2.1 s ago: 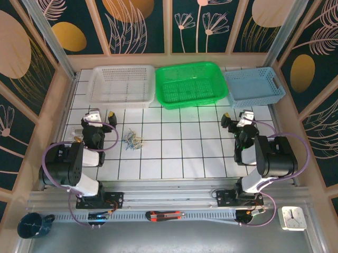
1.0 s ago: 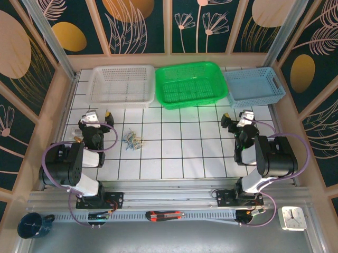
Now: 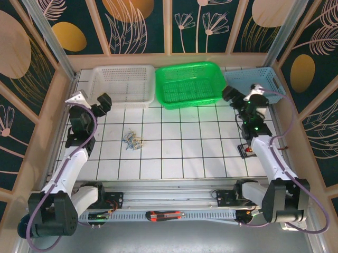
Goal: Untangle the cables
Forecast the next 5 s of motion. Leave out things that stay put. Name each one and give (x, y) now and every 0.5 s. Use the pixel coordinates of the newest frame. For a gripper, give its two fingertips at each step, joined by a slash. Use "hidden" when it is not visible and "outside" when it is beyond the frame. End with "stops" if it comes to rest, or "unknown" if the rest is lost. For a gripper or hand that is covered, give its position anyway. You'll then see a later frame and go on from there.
white cable: (134, 140) (141, 141) (147, 141) (153, 142) stops
yellow cable: (135, 141) (142, 142) (149, 143) (155, 143) stops
blue cable: (130, 141) (138, 141) (145, 142) (151, 143) stops
pale yellow cable: (135, 142) (141, 143) (148, 144) (153, 145) stops
robot's left gripper: (87, 102)/(104, 94) (115, 134)/(129, 126) (129, 138)/(143, 131) (166, 127)/(180, 124) (153, 114)/(168, 112) (128, 126)/(143, 120) (126, 132)/(141, 125) stops
robot's right gripper: (228, 88)/(242, 96) (187, 112)/(203, 115) (191, 112)/(207, 116) (206, 104)/(221, 110) (196, 112)/(206, 116) (166, 115)/(174, 117) (158, 118)/(165, 119) (155, 117)/(161, 118) (153, 119)/(160, 120) (157, 125)/(165, 126) (157, 122)/(166, 124)

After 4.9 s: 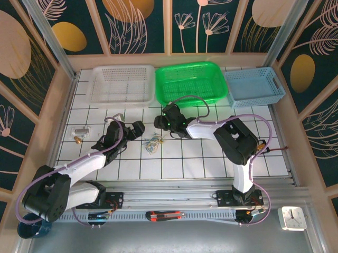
robot's left gripper: (126, 131)/(140, 124) (127, 131)/(141, 124) (127, 131)/(141, 124) (127, 131)/(141, 124) (131, 130)/(146, 125) (140, 126)/(154, 125) (147, 128)/(161, 129) (140, 122)/(153, 120) (147, 121)/(157, 121) (150, 120)/(159, 121) (155, 121)/(155, 121)
robot's right gripper: (157, 122)/(167, 124) (156, 124)/(163, 126) (155, 124)/(160, 125) (159, 124)/(159, 124) (159, 111)/(159, 111) (162, 107)/(162, 107) (164, 102)/(164, 102) (165, 114)/(173, 115) (175, 120)/(184, 121) stops

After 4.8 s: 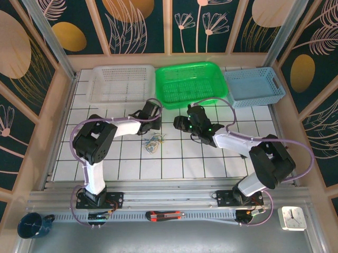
white cable: (154, 141) (155, 140) (156, 139) (157, 137) (159, 133) (161, 130) (164, 116) (167, 73) (171, 69) (175, 77) (178, 84)
yellow cable: (156, 143) (156, 143) (156, 143) (156, 143) (156, 143) (156, 143) (160, 140) (163, 135) stops
blue cable: (152, 143) (152, 143) (152, 143) (152, 143) (152, 143) (152, 143) (156, 142) (159, 137) stops
pale yellow cable: (154, 144) (154, 144) (154, 144) (154, 144) (154, 144) (154, 144) (159, 142) (163, 137) stops
robot's left gripper: (152, 121)/(158, 122) (159, 113)/(159, 113) (169, 111)/(169, 111) (170, 110)/(170, 110) (162, 112)/(170, 112) (146, 128)/(159, 129) (154, 132)/(160, 133) (154, 136)/(157, 136) (153, 137)/(159, 138) (152, 127)/(167, 128) (137, 107)/(153, 103)
robot's right gripper: (177, 121)/(185, 123) (179, 118)/(187, 120) (172, 118)/(179, 118) (165, 122)/(171, 121) (167, 121)/(167, 121) (170, 114)/(170, 114) (167, 100)/(167, 100) (175, 59)/(175, 59) (197, 36)/(197, 36) (191, 45)/(191, 45) (183, 65)/(184, 65)

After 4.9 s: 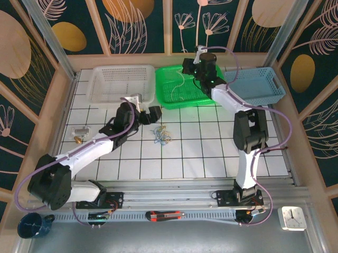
blue cable: (160, 137) (160, 137) (160, 137) (160, 137) (160, 137) (160, 137) (160, 137) (161, 136) (164, 134) (167, 132) (170, 131)
pale yellow cable: (164, 136) (164, 136) (164, 136) (164, 136) (164, 136) (164, 136) (164, 136) (165, 136) (167, 135) (170, 134) (172, 133)
robot's left gripper: (143, 111)/(158, 109) (138, 96)/(153, 91) (140, 90)/(156, 85) (143, 91)/(158, 85) (136, 110)/(151, 105) (127, 131)/(142, 124) (127, 133)/(142, 126) (130, 131)/(144, 126) (136, 128)/(150, 125) (142, 126)/(153, 124) (150, 126)/(161, 126)
robot's right gripper: (185, 60)/(185, 60) (178, 78)/(186, 79) (185, 76)/(195, 77) (181, 103)/(190, 103) (164, 122)/(172, 121) (161, 131)/(168, 130) (157, 127)/(163, 126) (159, 128)/(159, 128) (161, 114)/(161, 114) (165, 118)/(165, 118) (170, 118)/(170, 118)

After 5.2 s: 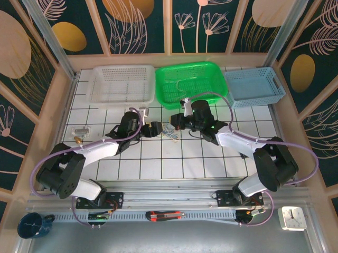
yellow cable: (167, 132) (167, 132) (167, 132) (166, 133) (178, 124) (178, 124) (178, 124) (177, 130) (178, 130) (174, 134) (170, 137)
blue cable: (170, 132) (170, 132) (171, 132) (171, 132) (182, 126) (182, 126) (182, 126) (177, 135) (176, 135) (171, 139) (165, 142)
pale yellow cable: (171, 133) (172, 133) (172, 133) (173, 133) (183, 127) (183, 127) (183, 127) (180, 131) (180, 131) (176, 135) (172, 139)
robot's left gripper: (150, 125)/(161, 125) (145, 125)/(157, 124) (140, 127)/(155, 125) (131, 125)/(146, 120) (133, 126)/(148, 121) (135, 126)/(149, 121) (135, 126)/(149, 121) (136, 126)/(150, 121) (137, 127)/(150, 123) (138, 127)/(152, 123) (136, 126)/(149, 120)
robot's right gripper: (170, 119)/(170, 119) (181, 125)/(181, 125) (176, 123)/(183, 123) (164, 131)/(168, 131) (175, 131)/(180, 131) (183, 116)/(189, 117) (174, 125)/(182, 125) (167, 126)/(175, 126) (178, 120)/(186, 120) (162, 135)/(170, 134) (162, 118)/(169, 116)

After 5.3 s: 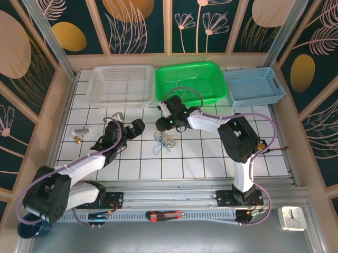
yellow cable: (167, 140) (167, 140) (168, 138) (171, 125) (171, 126) (170, 127) (170, 127) (168, 124) (165, 112) (179, 94) (200, 86)
blue cable: (162, 144) (162, 144) (161, 142) (166, 125) (165, 128) (164, 131) (163, 133) (162, 135) (161, 137) (160, 140) (158, 143)
pale yellow cable: (169, 141) (169, 141) (169, 140) (171, 127) (170, 129) (170, 131) (170, 131) (169, 132) (168, 133) (167, 135) (166, 136)
robot's left gripper: (128, 129)/(141, 122) (124, 129)/(137, 121) (127, 129)/(140, 122) (142, 122)/(155, 121) (152, 129)/(166, 131) (158, 122)/(170, 125) (158, 123)/(169, 126) (160, 123)/(171, 125) (164, 129)/(167, 130) (161, 131)/(167, 132) (160, 120)/(173, 123)
robot's right gripper: (159, 126)/(165, 123) (156, 128)/(162, 125) (161, 125)/(161, 125) (167, 111)/(167, 111) (167, 114)/(167, 114) (165, 115)/(165, 115) (165, 110)/(165, 110) (163, 111)/(163, 111) (164, 90)/(164, 90) (184, 75)/(184, 75) (232, 68)/(232, 68)

